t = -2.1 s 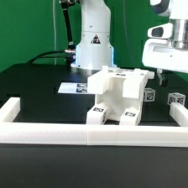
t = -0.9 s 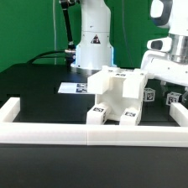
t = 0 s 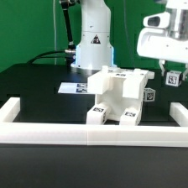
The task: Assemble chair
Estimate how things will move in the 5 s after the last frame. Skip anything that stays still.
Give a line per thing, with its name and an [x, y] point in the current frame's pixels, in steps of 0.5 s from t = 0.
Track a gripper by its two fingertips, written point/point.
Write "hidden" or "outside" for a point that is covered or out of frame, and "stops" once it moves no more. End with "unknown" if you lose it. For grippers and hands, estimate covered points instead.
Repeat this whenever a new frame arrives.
white tagged cube nut: [174, 78] [165, 65] [155, 60] [145, 58] [142, 54] [140, 54] [139, 57] [138, 61] [137, 65] stops
gripper: [169, 80]/[181, 82] [156, 61]/[168, 63] [154, 61]/[166, 62] [139, 55]/[152, 56] [135, 55]/[149, 56] [133, 53]/[147, 54] [130, 58]/[144, 59] [130, 61]/[144, 62] [129, 64]/[143, 65] stops

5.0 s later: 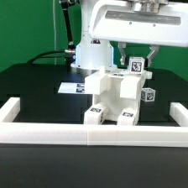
white tagged cube nut: [137, 65] [137, 65] [135, 65] [135, 66] [136, 66] [139, 66] [142, 66] stops
white chair assembly: [115, 96] [115, 96] [115, 96] [116, 96] [117, 96] [120, 97] [123, 97] stops
gripper: [128, 65]/[142, 66] [128, 65]/[142, 66] [129, 64]/[143, 66] [130, 64]/[142, 67] [132, 64]/[142, 67] [136, 65]/[143, 67] [140, 65]/[144, 68] [140, 63]/[153, 69] [135, 64]/[159, 69] [131, 64]/[162, 68] [129, 65]/[161, 67]

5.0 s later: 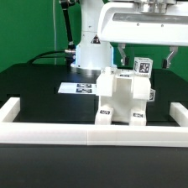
white tagged cube nut: [143, 67] [143, 67] [144, 67] [143, 67] [142, 67] [143, 67] [145, 68] [147, 68] stops
white chair assembly: [123, 97] [123, 97] [123, 97] [124, 97] [124, 97] [125, 97] [126, 98] stops
gripper: [129, 65]/[161, 67] [128, 65]/[159, 67] [136, 66]/[150, 67] [136, 66]/[150, 67] [137, 66]/[149, 68] [139, 66]/[148, 68] [143, 66]/[147, 68] [142, 66]/[150, 69] [138, 65]/[160, 69] [137, 65]/[168, 67] [133, 66]/[166, 67]

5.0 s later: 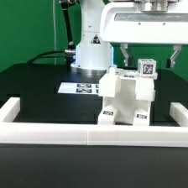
white tagged cube nut: [147, 68] [147, 68] [147, 68] [146, 68] [147, 69] [150, 69] [153, 69] stops
white chair assembly: [127, 98] [127, 98] [127, 98] [127, 98] [128, 99] [132, 99] [134, 100] stops
gripper: [133, 66]/[166, 67] [137, 66]/[158, 67] [140, 66]/[155, 67] [140, 66]/[153, 68] [141, 66]/[152, 68] [146, 67]/[151, 68] [150, 67]/[152, 69] [145, 66]/[159, 69] [141, 65]/[168, 68] [138, 66]/[170, 68] [138, 66]/[167, 68]

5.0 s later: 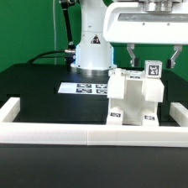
white tagged cube nut: [153, 69] [152, 69] [153, 70] [155, 70] [157, 70] [160, 70] [160, 71] [160, 71] [160, 71] [158, 71] [158, 71]
white chair assembly: [134, 100] [134, 100] [135, 100] [137, 100] [139, 100] stops
gripper: [138, 66]/[167, 68] [145, 66]/[160, 67] [147, 67]/[159, 68] [150, 67]/[157, 68] [156, 67]/[158, 68] [159, 67]/[158, 69] [158, 65]/[164, 69] [152, 65]/[174, 68] [145, 67]/[176, 70] [147, 68]/[170, 70] [151, 68]/[165, 70]

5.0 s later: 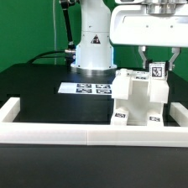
white tagged cube nut: [158, 71] [160, 71] [162, 71] stops
gripper: [151, 68]/[165, 70] [154, 68]/[165, 70] [159, 69]/[164, 71] [161, 69]/[163, 71] [156, 66]/[173, 71] [151, 67]/[177, 71] [146, 67]/[180, 70] [148, 68]/[176, 70] [155, 68]/[170, 69] [155, 68]/[168, 70] [157, 68]/[166, 70]

